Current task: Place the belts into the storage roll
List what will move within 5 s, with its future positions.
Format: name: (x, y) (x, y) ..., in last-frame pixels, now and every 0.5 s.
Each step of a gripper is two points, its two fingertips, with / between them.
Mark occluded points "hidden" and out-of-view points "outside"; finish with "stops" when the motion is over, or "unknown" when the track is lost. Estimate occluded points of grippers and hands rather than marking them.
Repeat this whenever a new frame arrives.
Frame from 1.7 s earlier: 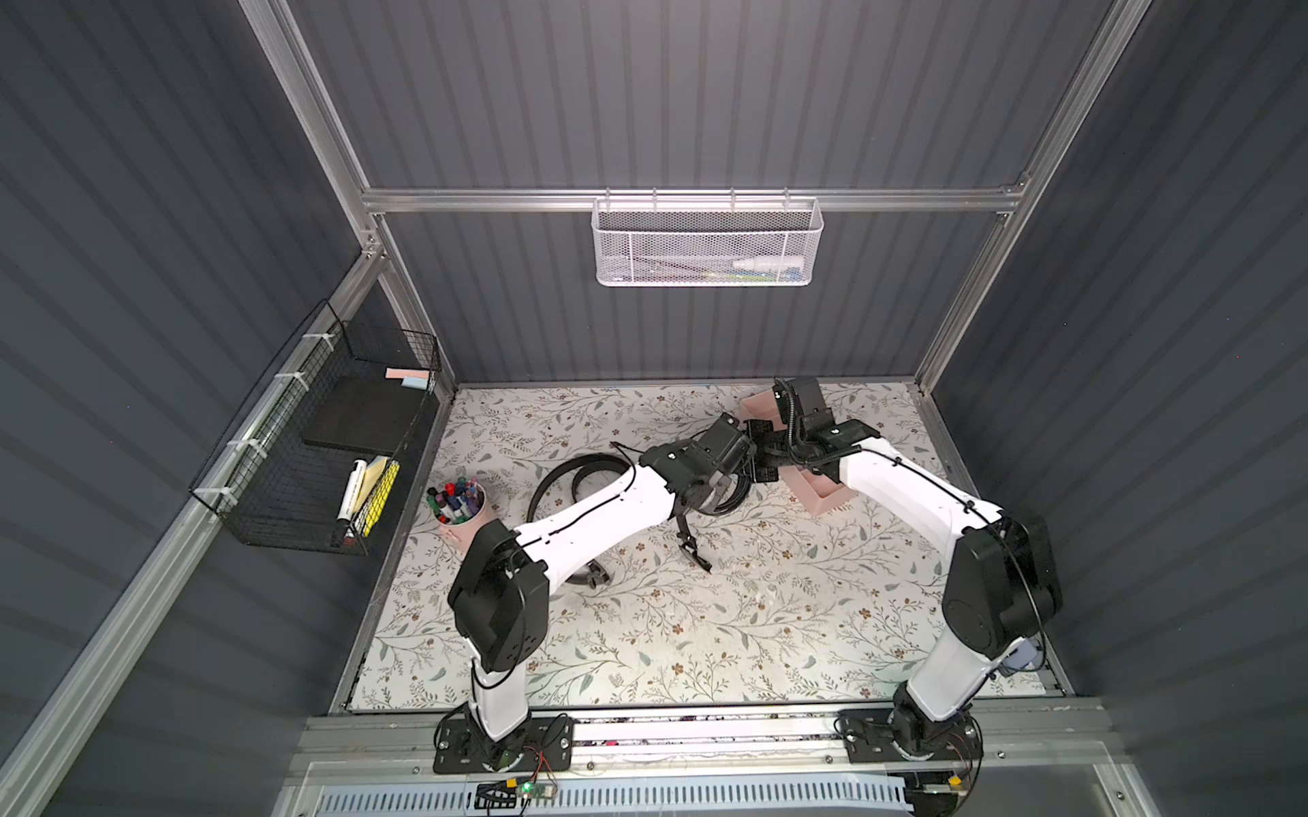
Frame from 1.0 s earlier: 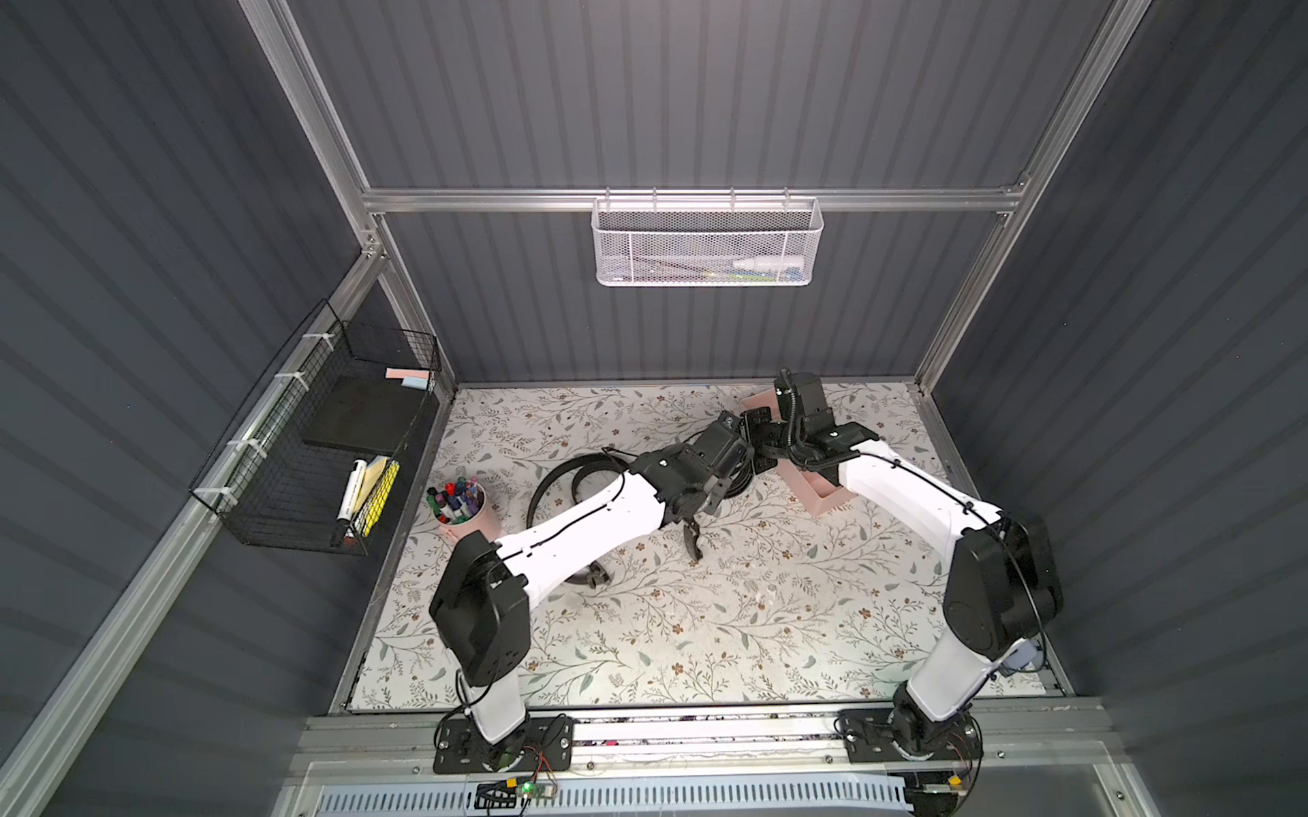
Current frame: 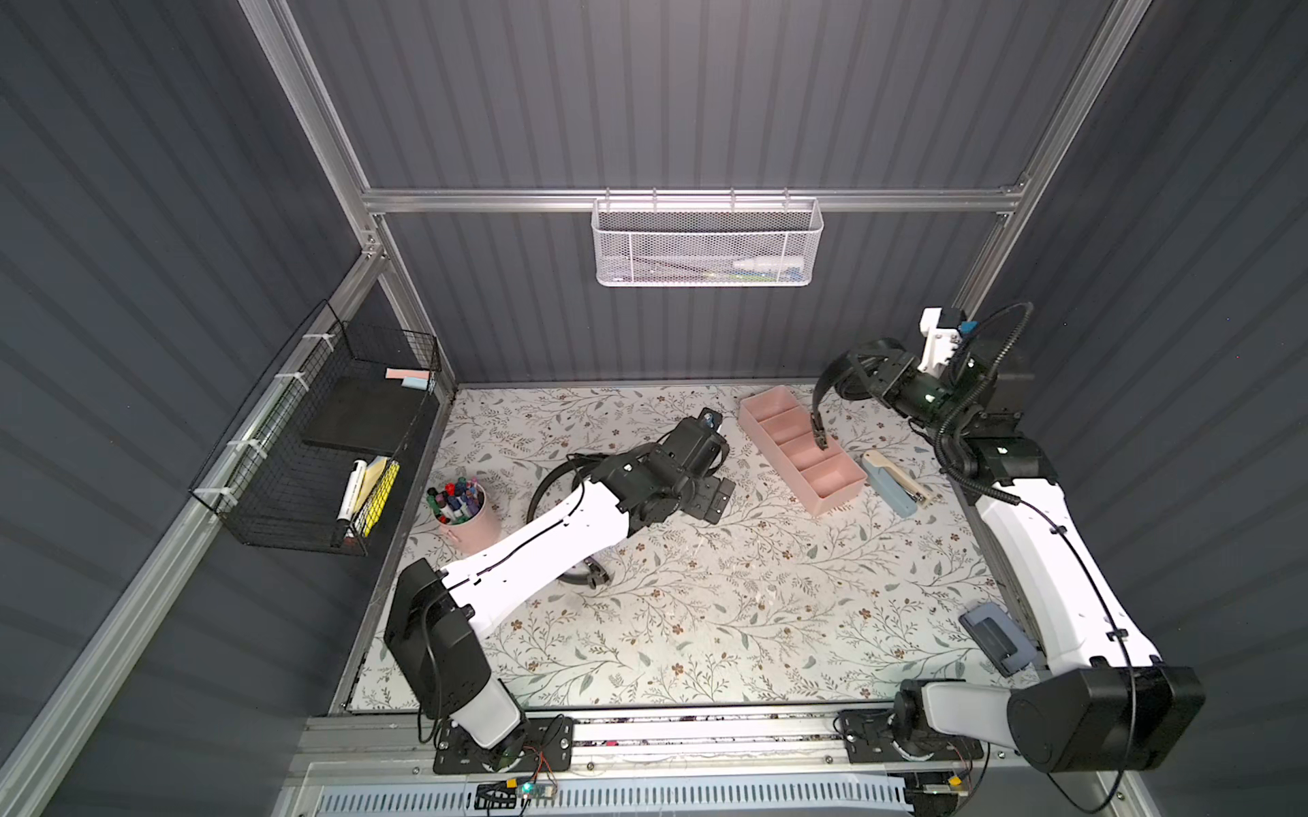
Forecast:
black belt: (858, 378) (870, 405) (873, 432) (847, 455) (836, 461) (826, 466) (830, 468) stops
robot's left gripper: (670, 466)/(720, 489) (675, 477)/(724, 500) (669, 479)/(718, 500) (665, 484)/(713, 504) (669, 486)/(717, 507) (692, 480)/(739, 500) (753, 466)/(789, 481) (775, 476)/(799, 483) (778, 480)/(803, 487) (776, 487)/(801, 493) (747, 480)/(791, 494)
robot's right gripper: (849, 354)/(853, 358) (865, 398)/(871, 399) (863, 411)/(868, 412) (838, 441)/(842, 442) (826, 448)/(829, 451) (819, 453)/(821, 456) (824, 457)/(826, 461) (829, 456)/(830, 461) (831, 454)/(838, 471) (845, 448)/(860, 479) (867, 411)/(897, 435)

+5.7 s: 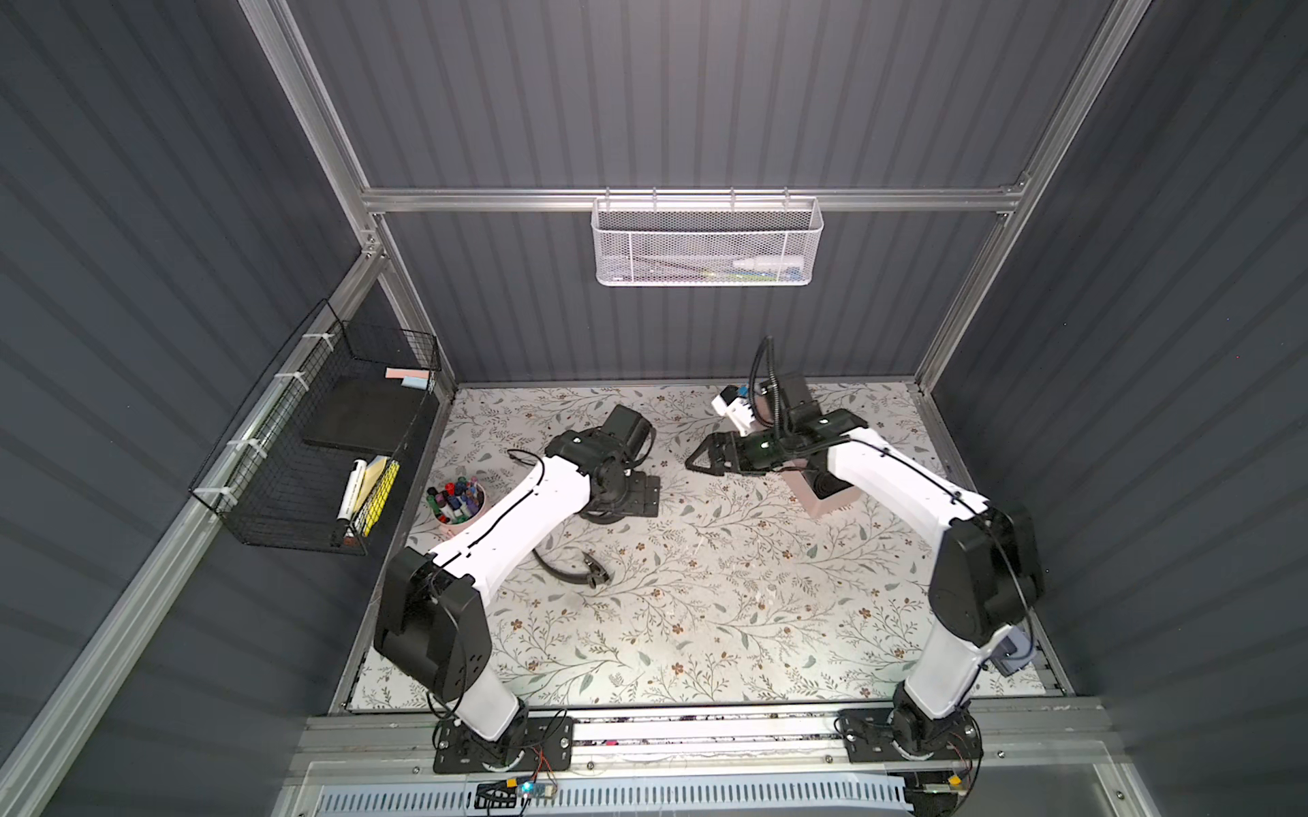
black belt: (582, 511) (585, 503) (588, 496) (589, 498) (587, 502) (601, 509) (626, 520) (650, 531) stops
robot's left gripper: (594, 504)/(646, 503) (560, 522)/(605, 512) (573, 497)/(611, 486) (572, 512)/(614, 496) (568, 488)/(608, 472) (577, 510)/(617, 497) (657, 552)/(700, 544) (624, 532)/(675, 528) (559, 559)/(610, 553) (554, 559)/(603, 553) (569, 543)/(604, 541)
robot's right gripper: (688, 465)/(715, 465) (677, 477)/(704, 479) (691, 488)/(720, 489) (687, 491)/(717, 492) (694, 487)/(725, 484) (695, 489)/(726, 486) (729, 469)/(767, 470) (717, 499)/(739, 486) (675, 535)/(673, 503) (668, 531)/(666, 512) (667, 522)/(667, 521)

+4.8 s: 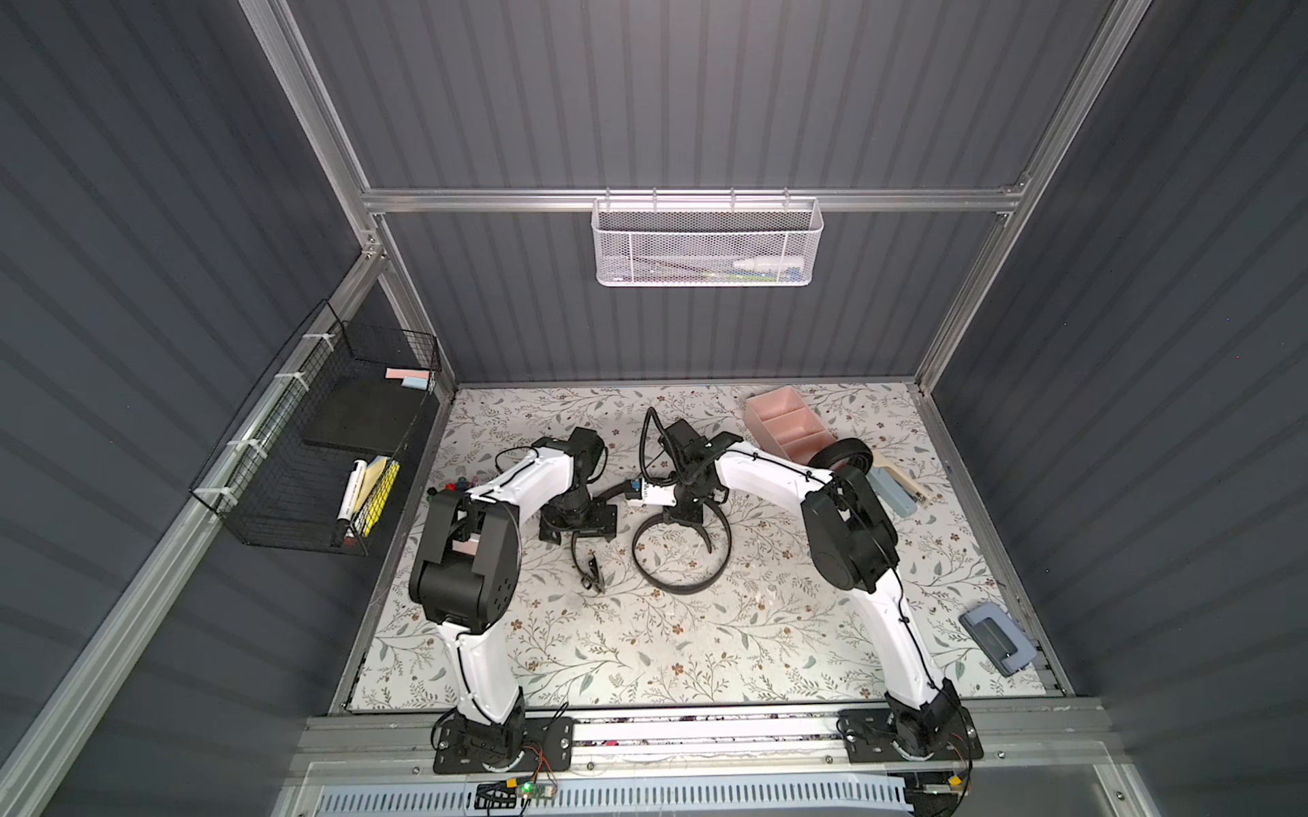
black belt: (658, 535) (659, 531) (661, 527) (665, 521) (675, 526) (681, 532) stops
robot's left gripper: (562, 543)/(607, 539) (580, 544)/(594, 543) (591, 545)/(594, 545) (595, 560)/(598, 559) (605, 572)/(607, 571) (604, 588)/(622, 578) (597, 567)/(628, 556) (601, 563)/(632, 555) (602, 542)/(635, 541) stops
robot's right gripper: (665, 521)/(665, 520) (674, 516)/(675, 515) (695, 514)/(696, 513) (718, 501)/(719, 502) (736, 513)/(737, 514) (746, 525)/(746, 525) (733, 515)/(748, 529) (723, 480)/(745, 484) (735, 534)/(738, 516) (741, 543)/(737, 526) (742, 547)/(738, 530)

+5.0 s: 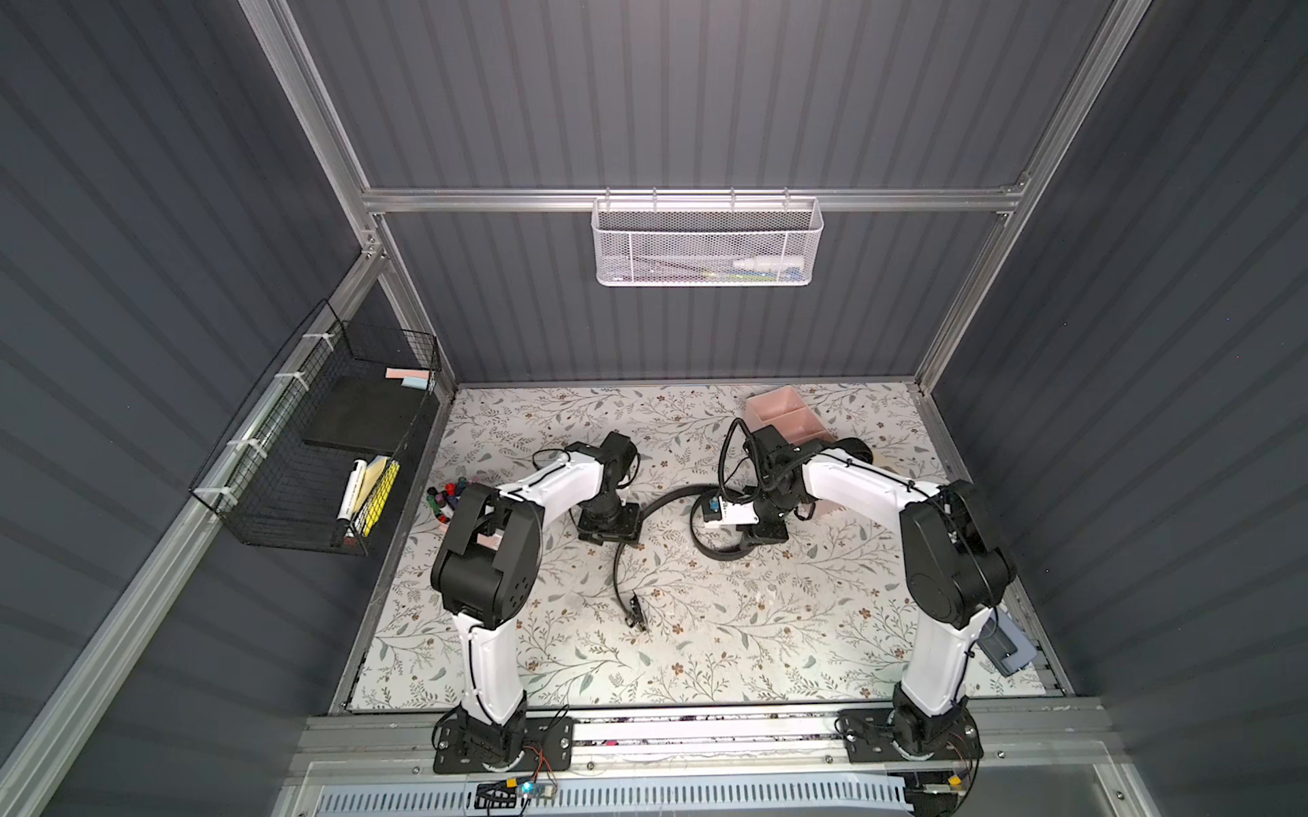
black belt: (687, 537) (687, 539) (687, 541) (687, 528) (693, 528) (701, 525) (708, 521) (711, 523) (710, 530) stops
robot's left gripper: (605, 543)/(636, 545) (607, 545)/(637, 546) (607, 544)/(637, 546) (615, 546)/(618, 545) (605, 568)/(607, 567) (599, 596)/(602, 596) (693, 614)/(695, 614) (718, 602)/(737, 599) (669, 613)/(708, 609) (624, 539)/(663, 531) (652, 511)/(672, 509)
robot's right gripper: (742, 547)/(738, 530) (736, 543)/(734, 535) (729, 555)/(727, 543) (715, 522)/(715, 521) (741, 498)/(742, 498) (720, 460)/(720, 461) (704, 453)/(705, 453) (672, 465)/(673, 465) (679, 487)/(680, 488) (677, 493)/(678, 494) (699, 486)/(699, 487)

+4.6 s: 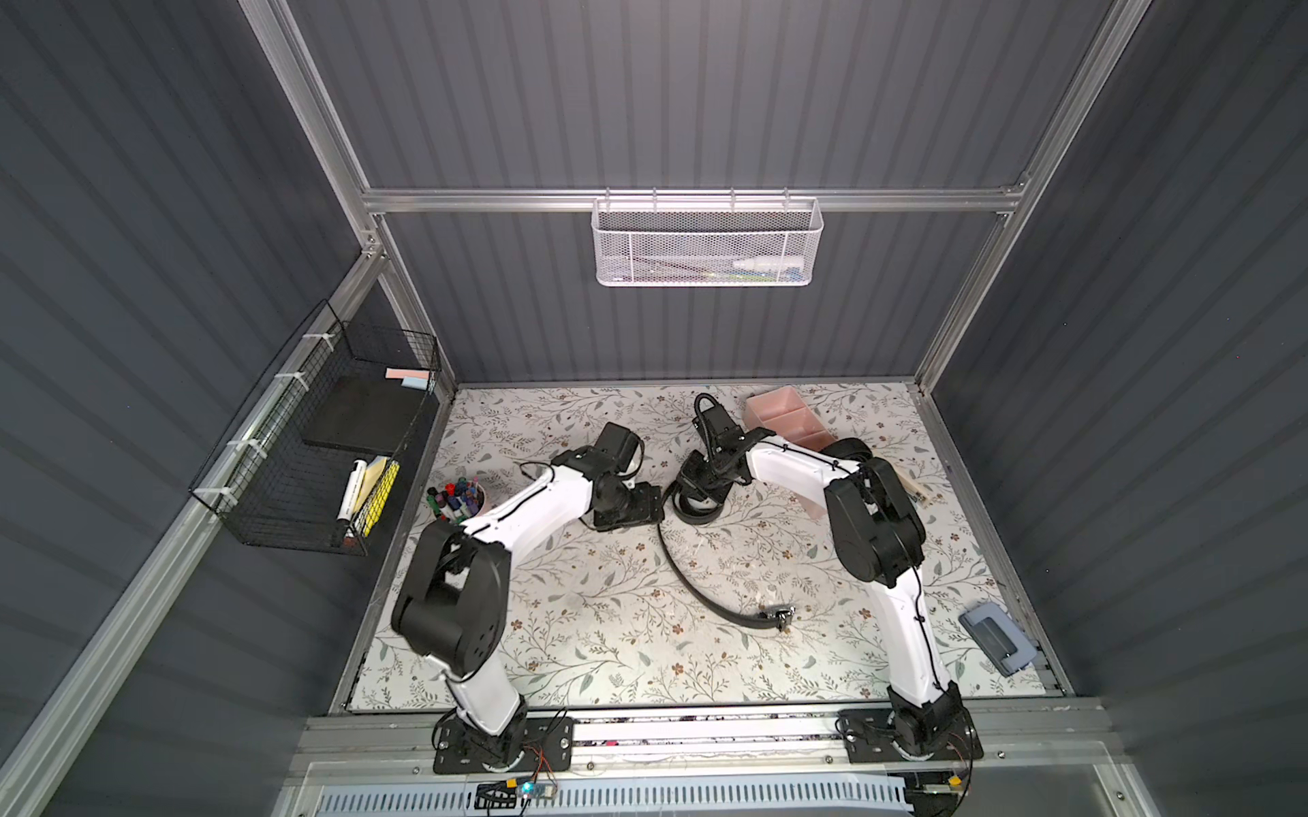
robot's left gripper: (629, 522)/(664, 515) (656, 511)/(674, 509) (653, 518)/(679, 515) (656, 546)/(666, 545) (689, 575)/(702, 571) (677, 568)/(716, 560) (652, 508)/(693, 497) (671, 502)/(702, 491) (682, 501)/(702, 492) (691, 496)/(698, 493) (677, 506)/(683, 504)
robot's right gripper: (682, 491)/(682, 492) (699, 485)/(700, 486) (698, 482)/(699, 483) (695, 475)/(696, 476) (688, 474)/(689, 475) (685, 483)/(686, 484) (686, 482)/(687, 483) (686, 482)/(687, 482) (687, 480)/(687, 481) (688, 477)/(696, 489) (711, 430)/(724, 446)

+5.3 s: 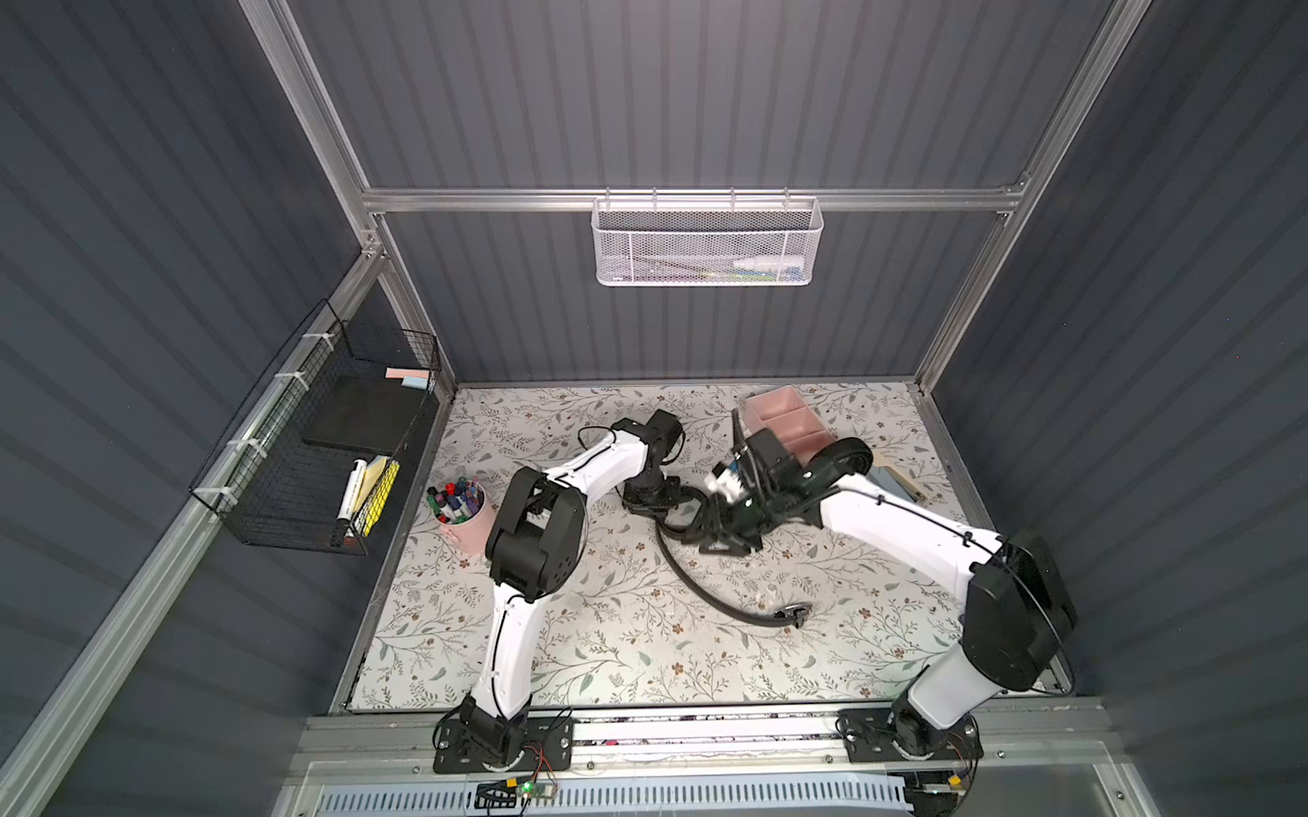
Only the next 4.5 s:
black belt: (703, 545) (685, 558) (672, 560) (672, 562) (646, 543) (645, 548) (650, 558) (658, 569) (673, 572) (694, 568)
robot's left gripper: (656, 517)/(663, 517) (634, 529)/(640, 531) (626, 538)/(633, 539) (624, 540)/(630, 542) (615, 550)/(622, 552) (618, 551)/(624, 554) (626, 565)/(633, 568) (636, 574)/(643, 576) (648, 581)/(662, 585) (630, 555)/(670, 558)
robot's right gripper: (683, 543)/(700, 552) (677, 606)/(695, 611) (673, 565)/(689, 569) (671, 622)/(687, 625) (676, 515)/(692, 524) (681, 528)/(697, 539) (661, 569)/(680, 581) (679, 569)/(697, 575) (699, 572)/(704, 572) (725, 563)/(730, 562)

